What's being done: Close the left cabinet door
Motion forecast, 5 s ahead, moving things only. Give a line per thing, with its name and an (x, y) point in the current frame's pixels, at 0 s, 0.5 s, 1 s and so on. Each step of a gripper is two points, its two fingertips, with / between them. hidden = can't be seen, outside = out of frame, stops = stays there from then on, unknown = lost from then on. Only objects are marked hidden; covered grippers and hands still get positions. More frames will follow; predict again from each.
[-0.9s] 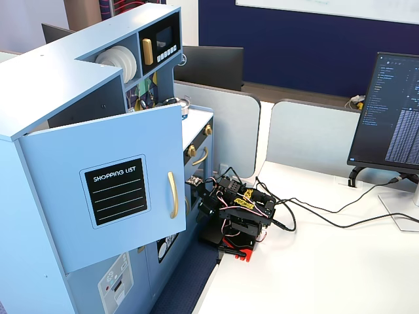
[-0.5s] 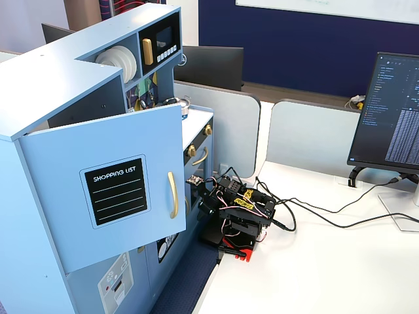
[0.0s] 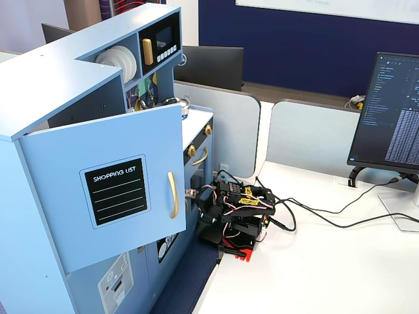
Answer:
blue cabinet door with shopping list: (113, 184) (113, 184) (113, 184) (113, 184) (111, 178) (98, 173) (86, 168) stops
black robot gripper: (200, 234)/(197, 230) (206, 255)/(198, 251) (203, 258)/(194, 254) (199, 261)/(189, 258) (172, 247)/(166, 233) (151, 224)/(147, 213) (130, 201)/(128, 194) (147, 187)/(148, 181) (173, 195)/(171, 192) (193, 213)/(191, 210) (198, 222)/(196, 218)

